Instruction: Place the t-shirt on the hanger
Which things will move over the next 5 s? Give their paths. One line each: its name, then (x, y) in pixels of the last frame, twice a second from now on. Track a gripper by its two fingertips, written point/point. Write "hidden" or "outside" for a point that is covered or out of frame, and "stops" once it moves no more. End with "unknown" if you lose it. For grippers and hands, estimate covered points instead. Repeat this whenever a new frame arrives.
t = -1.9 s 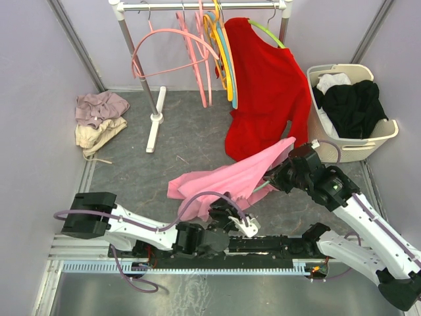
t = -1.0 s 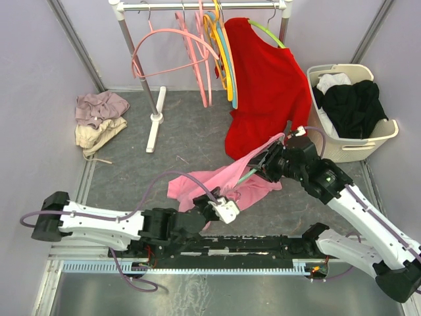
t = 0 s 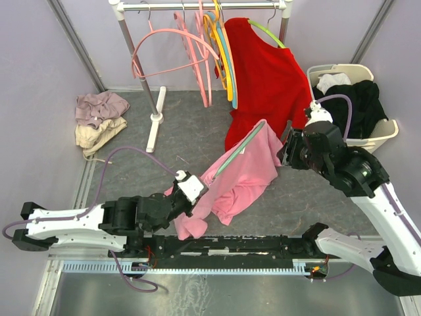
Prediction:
pink t-shirt: (233, 182) (230, 184) (225, 188) (220, 195) (216, 198) (218, 200) (218, 201) (223, 199) (222, 200) (220, 202) (218, 203)
mint green hanger: (218, 174) (214, 174) (212, 174) (211, 174) (214, 176) (217, 179) (219, 180) (223, 177) (221, 180) (218, 182) (215, 184)
robot's left gripper: (206, 186)/(207, 186) (204, 187)/(204, 188) (202, 188)/(202, 188) (201, 188)/(201, 188) (203, 191)/(203, 191) (206, 192)/(206, 193) (210, 192)/(210, 192) (212, 194)/(213, 195) (218, 186)/(221, 190) (219, 182)/(222, 184) (213, 183)/(216, 185)
robot's right gripper: (280, 153)/(290, 154) (272, 130)/(281, 130) (264, 126)/(270, 126) (260, 134)/(264, 135) (251, 165)/(258, 166) (249, 149)/(257, 151) (242, 147)/(247, 155) (234, 146)/(234, 146) (232, 154)/(232, 154) (233, 151)/(233, 151) (230, 160)/(235, 167)

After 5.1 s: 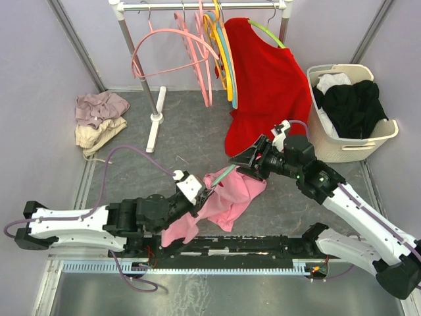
pink t-shirt: (216, 203) (216, 205) (216, 206) (216, 206) (215, 206) (216, 204) (216, 202) (213, 210) (208, 217) (208, 218) (204, 219)
mint green hanger: (213, 185) (213, 185) (213, 184) (214, 184) (213, 184) (214, 184) (217, 186) (216, 193) (212, 198) (211, 204) (205, 209)
robot's left gripper: (212, 184)/(214, 186) (205, 185)/(207, 187) (212, 186)/(214, 188) (214, 184)/(216, 186) (213, 183)/(215, 185) (216, 186)/(217, 188) (214, 187)/(215, 190) (213, 196)/(214, 199) (207, 203)/(208, 206) (209, 207)/(209, 210) (204, 209)/(204, 212)
robot's right gripper: (231, 161)/(237, 168) (255, 176)/(261, 177) (231, 170)/(239, 174) (223, 179)/(231, 181) (219, 185)/(228, 186) (226, 192)/(226, 192) (245, 201)/(245, 201) (251, 203)/(255, 204) (237, 185)/(241, 193) (230, 186)/(234, 189) (219, 208)/(225, 207)

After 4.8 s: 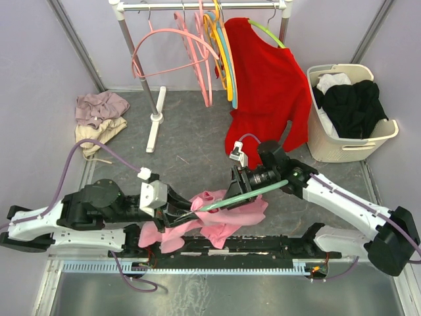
pink t-shirt: (205, 219) (203, 219) (204, 221) (204, 222) (204, 222) (205, 225) (206, 227) stops
mint green hanger: (207, 208) (203, 210) (209, 209) (212, 209) (212, 209) (214, 215) (215, 219) (212, 222) (210, 224) (210, 227) (211, 228)
robot's left gripper: (207, 209)/(207, 212) (203, 211)/(204, 214) (208, 210)/(208, 213) (210, 210)/(210, 213) (210, 210)/(210, 213) (214, 216)/(214, 219) (214, 221)/(214, 224) (210, 224)/(210, 226) (205, 227)/(205, 230) (206, 229)/(206, 232) (209, 231)/(209, 233)
robot's right gripper: (221, 207)/(227, 208) (220, 204)/(221, 204) (232, 211)/(232, 211) (239, 218)/(239, 218) (245, 230)/(245, 230) (249, 239)/(249, 239) (247, 240)/(247, 240) (241, 236)/(246, 239) (238, 226)/(241, 230) (234, 217)/(239, 221) (237, 227)/(244, 229)

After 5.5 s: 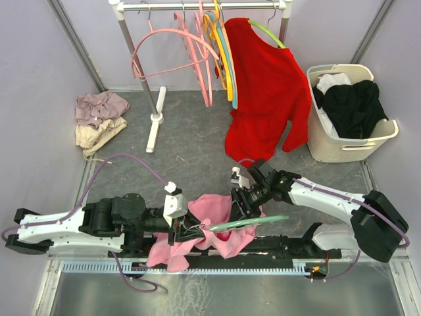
pink t-shirt: (205, 228) (205, 228) (205, 228) (206, 227) (208, 226) (210, 225) (211, 224) (213, 222) (220, 219) (227, 214) (233, 212)
mint green hanger: (212, 228) (212, 228) (211, 228) (209, 223) (210, 214) (216, 210) (219, 208) (215, 208) (216, 207) (223, 206) (229, 206)
robot's left gripper: (210, 231)/(210, 233) (209, 230)/(209, 233) (209, 230)/(209, 233) (207, 225)/(207, 228) (205, 216)/(206, 218) (211, 214)/(212, 216) (216, 211)/(216, 214) (210, 211)/(211, 214) (208, 212)/(208, 215) (212, 213)/(213, 216) (220, 216)/(221, 218)
robot's right gripper: (228, 227)/(236, 228) (227, 234)/(233, 234) (230, 237)/(230, 237) (247, 209)/(247, 209) (262, 205)/(262, 205) (260, 206)/(260, 206) (258, 207)/(258, 207) (271, 197)/(271, 197) (288, 184)/(288, 184) (300, 173)/(300, 173) (299, 169)/(299, 169)

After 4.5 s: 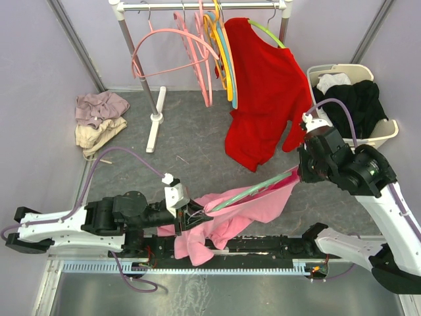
pink t-shirt: (228, 213) (233, 212) (234, 211) (232, 213) (229, 215) (225, 212) (224, 208) (226, 206) (226, 206) (228, 207) (231, 205)
mint green hanger: (224, 206) (229, 207) (234, 206) (238, 205) (242, 204) (244, 200) (244, 195) (246, 192) (247, 192) (248, 191) (252, 186)
robot's left gripper: (213, 213)/(214, 216) (222, 215)/(222, 218) (230, 199)/(231, 201) (248, 171)/(249, 173) (246, 197)/(247, 199) (249, 198)/(250, 199) (254, 189)/(255, 191) (253, 187)/(254, 189) (253, 186)/(254, 188) (254, 188)/(255, 189) (257, 185)/(258, 186)
robot's right gripper: (301, 172)/(301, 172) (298, 167)/(298, 167) (295, 167)/(295, 167) (280, 154)/(280, 154) (273, 188)/(273, 188) (262, 193)/(262, 193) (259, 188)/(266, 186) (258, 184)/(265, 180) (255, 184)/(262, 179) (251, 179)/(258, 175) (254, 172)/(257, 170)

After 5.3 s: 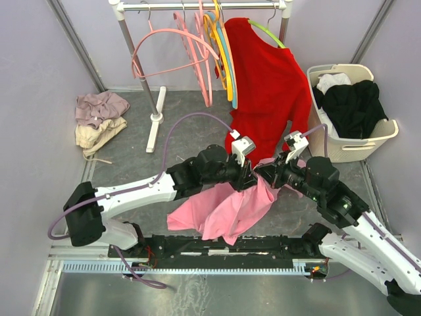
pink t-shirt: (233, 204) (245, 199) (257, 193) (265, 189) (270, 186) (270, 184) (264, 182) (260, 187) (261, 195) (258, 198) (253, 197)
mint green hanger: (255, 182) (267, 174) (280, 165) (284, 158) (283, 152) (287, 151) (288, 151) (285, 160) (290, 171) (284, 173) (276, 169)
robot's left gripper: (258, 180)/(260, 182) (244, 168)/(250, 175) (221, 168)/(227, 174) (224, 186)/(231, 193) (220, 180)/(229, 187) (225, 176)/(225, 176) (218, 151)/(218, 151) (222, 151)/(222, 151) (216, 164)/(223, 170) (231, 167)/(238, 175) (232, 172)/(239, 182)
robot's right gripper: (257, 166)/(257, 166) (273, 155)/(273, 155) (284, 139)/(284, 139) (286, 131)/(286, 131) (285, 126)/(285, 126) (290, 126)/(290, 126) (296, 129)/(296, 129) (290, 137)/(290, 137) (300, 155)/(300, 155) (290, 155)/(290, 155) (279, 152)/(279, 152)

